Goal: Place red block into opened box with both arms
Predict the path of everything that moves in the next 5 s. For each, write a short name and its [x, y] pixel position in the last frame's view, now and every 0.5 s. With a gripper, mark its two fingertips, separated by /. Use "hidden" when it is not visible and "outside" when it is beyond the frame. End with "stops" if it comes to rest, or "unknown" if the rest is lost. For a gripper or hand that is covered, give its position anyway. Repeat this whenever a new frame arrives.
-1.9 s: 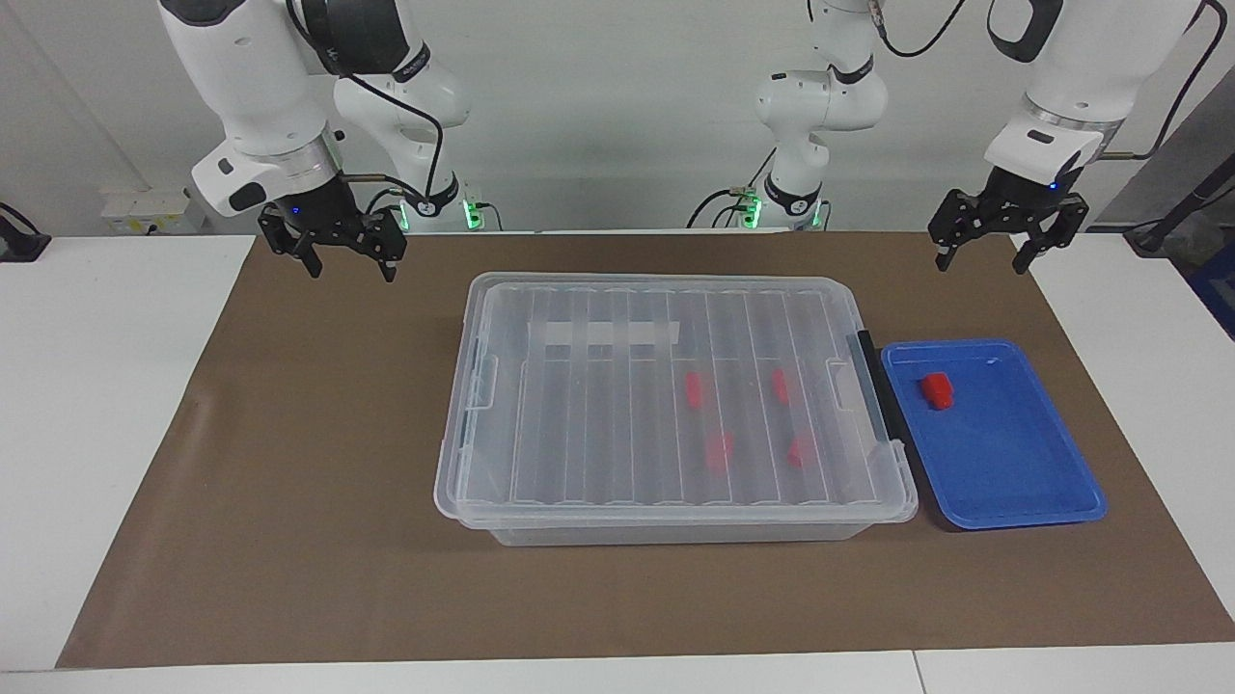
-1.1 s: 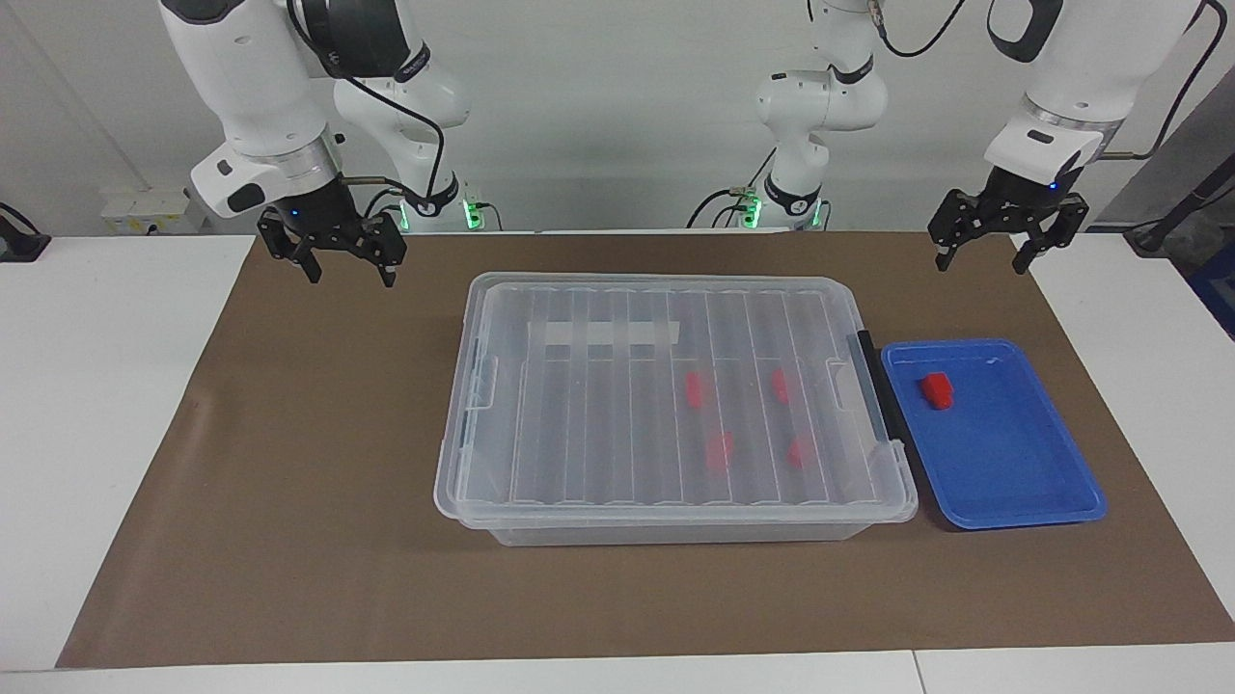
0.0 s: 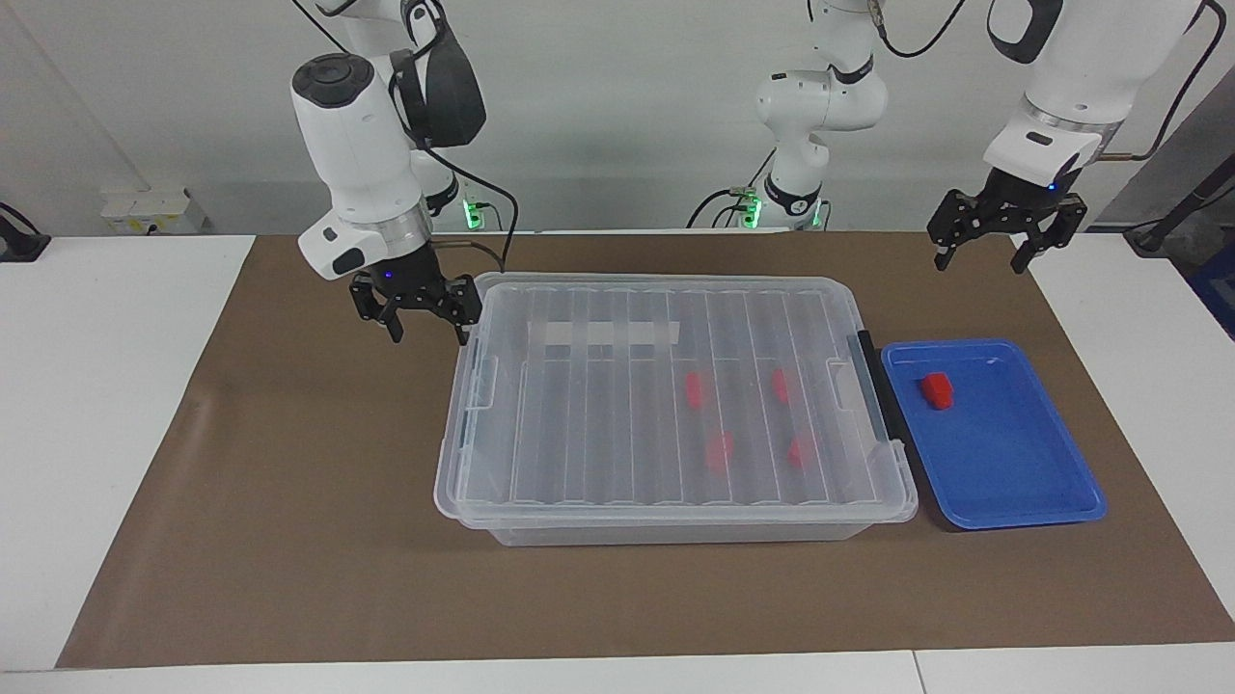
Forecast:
clear plastic box lid: [670, 395] [670, 395] [666, 395] [652, 395] [620, 395] [558, 395] [527, 395] [501, 394] stops
red block: [936, 389] [936, 389] [936, 389] [936, 389] [936, 389] [939, 392] [940, 393] [940, 392] [950, 387] [937, 387] [861, 387]
robot's left gripper: [948, 260]/[1017, 261] [1010, 282]/[1075, 275] [988, 359]/[1049, 353] [979, 396]/[1032, 386] [950, 400]/[999, 390] [936, 396]/[983, 386] [923, 392]/[969, 382] [927, 391]/[953, 385] [935, 385]/[951, 382] [919, 386]/[935, 379] [849, 379]/[864, 369]
robot's right gripper: [410, 347]/[468, 350] [428, 365]/[471, 367] [432, 375]/[474, 376] [418, 378]/[460, 379] [367, 389]/[413, 385] [314, 396]/[361, 386] [265, 398]/[313, 383] [263, 398]/[310, 382] [279, 330]/[338, 325] [288, 291]/[353, 294] [295, 269]/[363, 271]

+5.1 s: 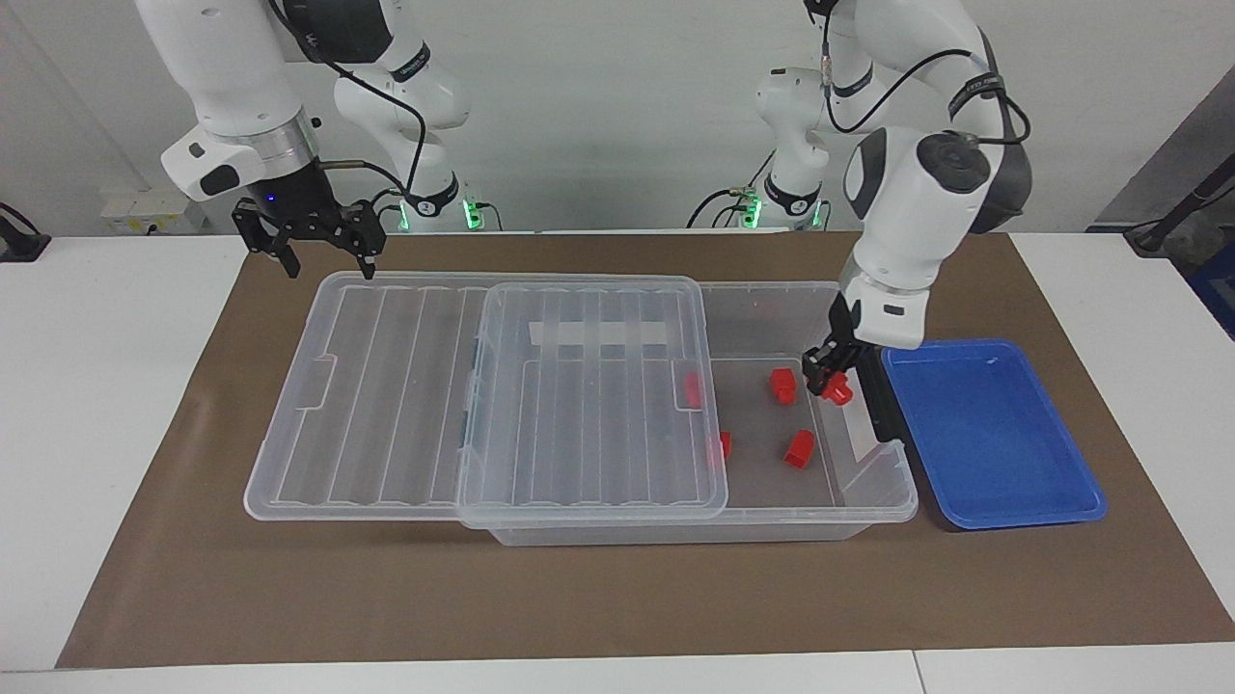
red block: [836, 387] [774, 393] [764, 398] [755, 406] stops
robot's left gripper: [819, 389]/[834, 380] [753, 396]/[770, 389] [751, 402]/[767, 395] [744, 408]/[760, 403] [734, 409]/[766, 398] [738, 408]/[783, 391] [812, 335]/[864, 312] [954, 246]/[1015, 234] [946, 240]/[1006, 227] [942, 240]/[1003, 228] [941, 254]/[1002, 241]
robot's right gripper: [297, 272]/[367, 274] [295, 272]/[365, 274] [292, 269]/[362, 271] [278, 270]/[347, 274] [265, 270]/[335, 275] [261, 269]/[332, 276] [260, 269]/[332, 276] [239, 297]/[305, 303] [214, 352]/[227, 353] [234, 393]/[235, 394] [288, 400]/[288, 400]

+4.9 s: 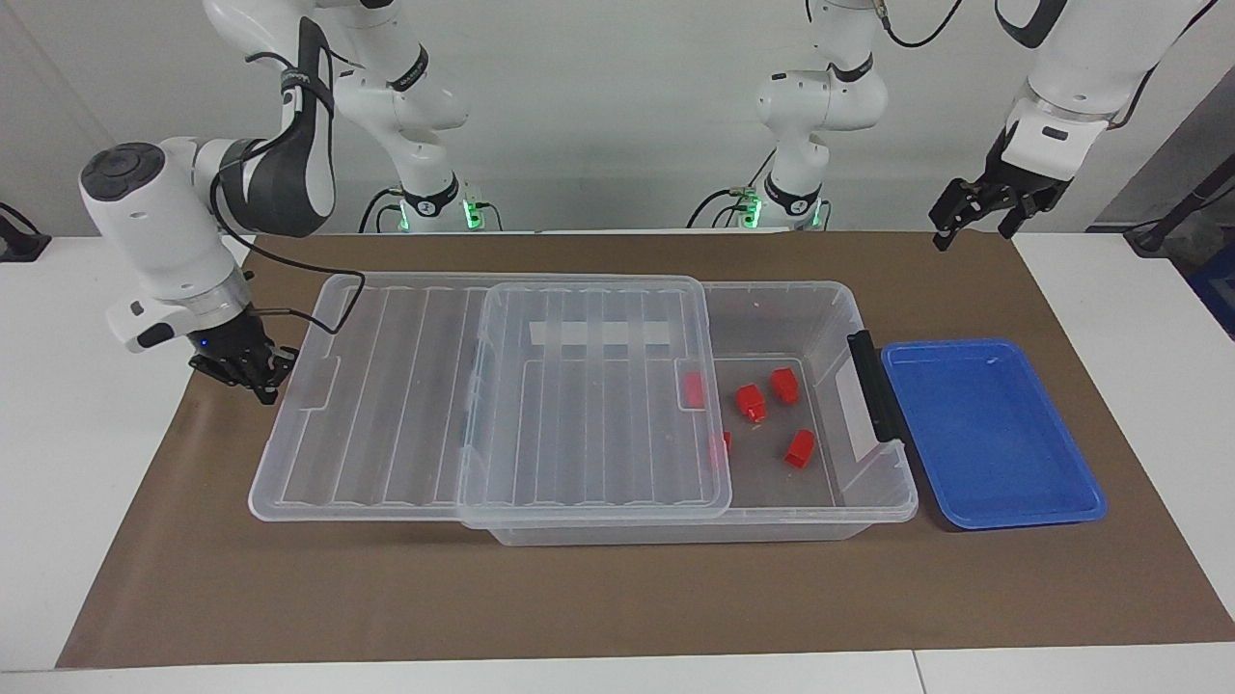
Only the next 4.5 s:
clear plastic box lid: [500, 393] [541, 393] [627, 393] [670, 393] stops
robot's left gripper: [945, 249]/[1006, 237] [947, 266]/[1007, 253] [939, 264]/[997, 253] [909, 275]/[967, 267] [895, 279]/[954, 272] [894, 277]/[953, 271] [893, 277]/[953, 271] [896, 274]/[956, 268] [903, 282]/[962, 275] [909, 288]/[968, 281]
robot's right gripper: [281, 400]/[282, 400] [337, 401]/[337, 401] [417, 390]/[417, 390] [454, 382]/[455, 382] [452, 378]/[453, 378] [395, 353]/[399, 353] [290, 320]/[343, 323] [262, 276]/[328, 281] [266, 262]/[335, 268] [275, 259]/[345, 264]

